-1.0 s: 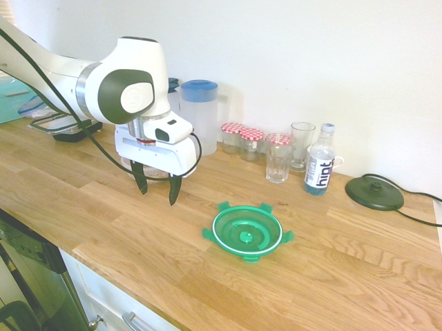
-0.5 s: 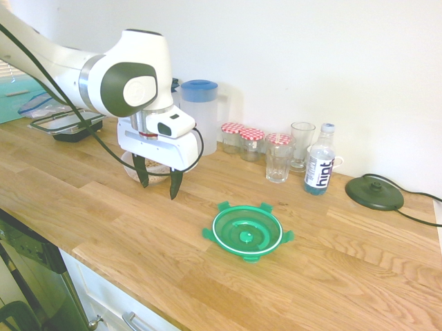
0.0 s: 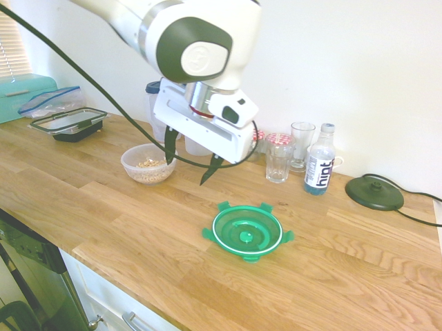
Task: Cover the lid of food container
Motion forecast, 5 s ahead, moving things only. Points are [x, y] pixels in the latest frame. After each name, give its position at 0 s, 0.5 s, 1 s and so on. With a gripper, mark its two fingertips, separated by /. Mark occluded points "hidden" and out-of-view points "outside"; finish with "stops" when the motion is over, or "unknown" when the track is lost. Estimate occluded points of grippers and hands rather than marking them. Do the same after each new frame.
green plastic lid: [247, 231] [247, 231] [247, 231] [247, 231] [247, 231] [245, 231] [242, 229] [237, 226] [239, 203] [242, 179] [210, 155]
gripper: [203, 183]/[173, 163] [256, 215]/[228, 186] [293, 246]/[266, 214] [281, 251]/[259, 221] [268, 250]/[250, 219] [262, 251]/[248, 226] [257, 249]/[249, 235] [253, 241]/[252, 240] [257, 207]/[256, 206] [263, 167]/[261, 166] [234, 119]/[233, 119]

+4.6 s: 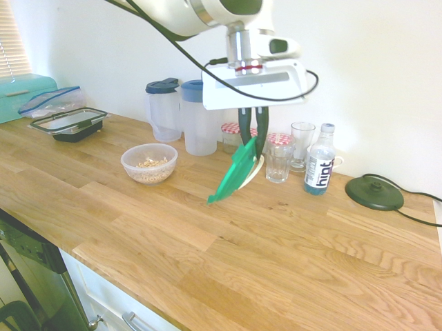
green plastic lid: [237, 170] [203, 151] [169, 132] [143, 120] [143, 130] [139, 135] [145, 140] [145, 142] [144, 143] [140, 146] [141, 149]
gripper: [258, 156]/[256, 156] [228, 116]/[226, 117] [162, 94]/[162, 96] [131, 93]/[131, 95] [131, 110]/[132, 112] [128, 114]/[128, 115] [134, 119]/[135, 121] [135, 122]/[135, 123] [132, 123]/[133, 126] [120, 119]/[119, 131] [108, 101]/[99, 118]

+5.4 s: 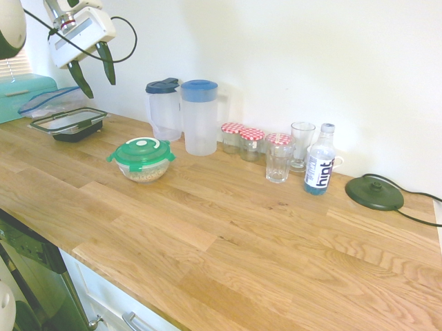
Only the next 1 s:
gripper: [113, 81]/[93, 94] [135, 73]/[108, 74] [173, 95]/[139, 94]

